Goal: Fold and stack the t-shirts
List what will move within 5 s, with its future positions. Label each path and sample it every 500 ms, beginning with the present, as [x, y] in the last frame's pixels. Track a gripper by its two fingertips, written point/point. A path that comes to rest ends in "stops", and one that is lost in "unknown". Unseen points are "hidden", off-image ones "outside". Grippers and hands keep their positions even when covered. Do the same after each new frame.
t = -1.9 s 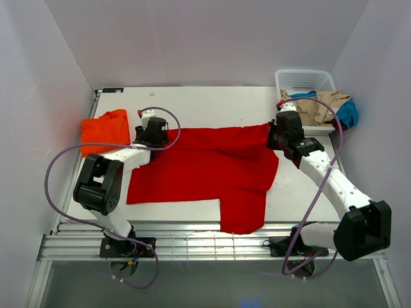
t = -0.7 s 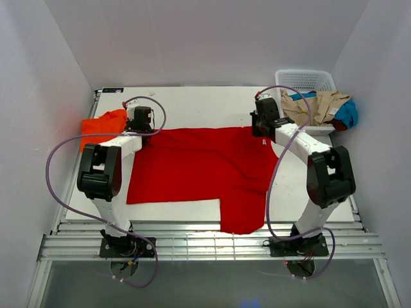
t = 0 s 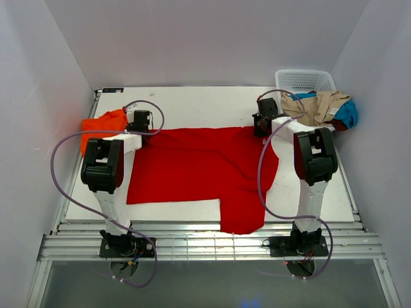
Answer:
red t-shirt: [211, 172] [211, 169] [213, 159] stops
robot's left gripper: [139, 137]/[142, 136] [134, 135]/[137, 133] [138, 126]/[140, 124] [138, 114]/[153, 109] [190, 113]/[204, 112] [195, 129]/[209, 129] [179, 135]/[194, 135] [148, 139]/[163, 135] [138, 146]/[153, 140] stops
robot's right gripper: [258, 135]/[258, 135] [261, 129]/[261, 129] [261, 118]/[261, 118] [269, 100]/[276, 100] [252, 146]/[259, 145] [249, 153]/[255, 151] [247, 158]/[253, 157] [245, 159]/[251, 157] [244, 157]/[249, 156] [246, 155]/[246, 155] [251, 137]/[251, 137]

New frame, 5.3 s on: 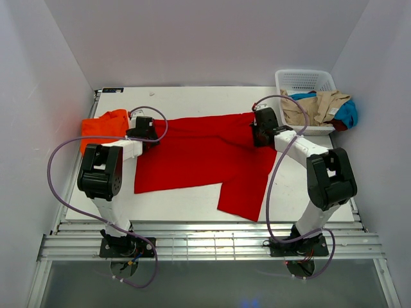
robot's left gripper: [139, 146]/[153, 141] [139, 146]/[153, 141] [139, 147]/[153, 141] [138, 148]/[153, 142] [138, 148]/[152, 142] [136, 146]/[151, 139] [136, 145]/[151, 139] [135, 144]/[150, 137] [136, 144]/[150, 138] [134, 141]/[148, 135] [137, 127]/[138, 127]
robot's right gripper: [257, 142]/[259, 141] [251, 136]/[255, 135] [242, 152]/[247, 151] [240, 152]/[245, 151] [242, 149]/[247, 147] [244, 149]/[245, 149] [246, 142]/[246, 142] [243, 136]/[248, 135] [248, 144]/[255, 142] [258, 147]/[263, 146] [260, 122]/[260, 122]

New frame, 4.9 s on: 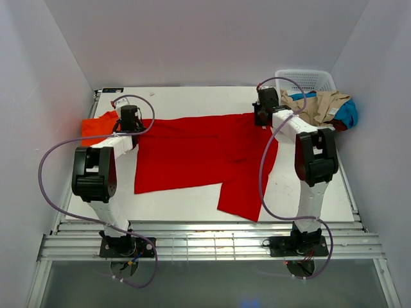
robot's left gripper: [136, 127]/[137, 127] [139, 125]/[139, 124] [139, 123]/[140, 122] [140, 125]/[141, 124] [139, 124]/[140, 124] [139, 124]/[140, 123] [138, 124]/[143, 121] [136, 121]/[149, 113] [143, 130]/[155, 123] [146, 135]/[159, 128] [145, 142]/[158, 135]
robot's right gripper: [259, 122]/[260, 122] [261, 119]/[261, 119] [259, 113]/[263, 113] [258, 115]/[261, 115] [260, 118]/[260, 118] [265, 119]/[265, 119] [264, 119]/[269, 119] [269, 98]/[278, 98] [259, 123]/[267, 123] [258, 129]/[264, 129] [258, 127]/[261, 128]

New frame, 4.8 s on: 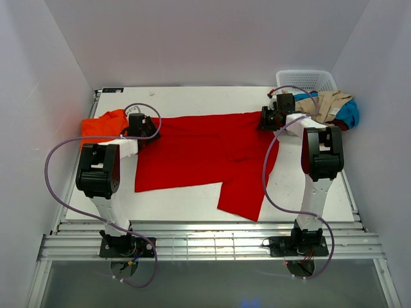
robot's left gripper: [146, 140]/[159, 134] [143, 144]/[156, 137] [141, 145]/[154, 138] [138, 146]/[151, 139] [137, 148]/[149, 140] [146, 132]/[146, 132] [149, 143]/[149, 143] [147, 144]/[147, 144] [143, 144]/[143, 144] [142, 143]/[145, 142] [148, 103]/[149, 103]
robot's right gripper: [258, 128]/[262, 128] [257, 127]/[260, 128] [260, 127]/[260, 127] [262, 125]/[263, 125] [264, 125]/[265, 125] [264, 125]/[265, 125] [264, 125]/[265, 125] [265, 125]/[266, 125] [267, 125]/[267, 125] [264, 124]/[270, 124] [267, 98]/[269, 98]

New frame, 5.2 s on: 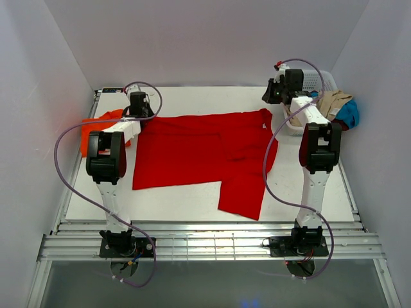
robot's left gripper: [150, 113]/[150, 113] [150, 123]/[150, 123] [149, 122]/[149, 122] [148, 121]/[148, 121] [147, 125]/[147, 125] [140, 110]/[152, 105] [143, 130]/[156, 124] [140, 174]/[154, 167] [134, 184]/[148, 176] stops
robot's right gripper: [263, 97]/[264, 97] [261, 109]/[262, 109] [266, 116]/[267, 116] [269, 116]/[270, 116] [270, 116]/[271, 116] [266, 114]/[273, 114] [258, 117]/[268, 115] [245, 187]/[256, 184] [245, 209]/[256, 207] [250, 210]/[262, 209] [252, 210]/[265, 209]

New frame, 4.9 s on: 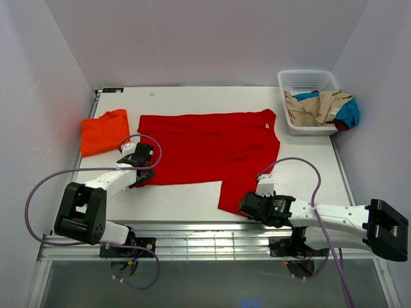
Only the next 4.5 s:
red t-shirt: [212, 157] [212, 157] [211, 155] [211, 148] [209, 141] [208, 137] stops
robot's left gripper: [133, 184]/[146, 176] [136, 182]/[145, 178] [140, 177]/[141, 177] [143, 155]/[144, 154] [145, 137]/[146, 137] [144, 135]/[146, 134] [143, 135]/[144, 135] [142, 138]/[144, 137] [135, 130]/[145, 126] [142, 116]/[147, 114]
robot's right gripper: [252, 210]/[265, 209] [252, 210]/[254, 210] [251, 199]/[252, 199] [259, 165]/[260, 165] [257, 132]/[257, 132] [259, 121]/[260, 121] [258, 110]/[259, 109] [258, 109]/[258, 109] [254, 111]/[263, 109] [257, 109]/[268, 107]

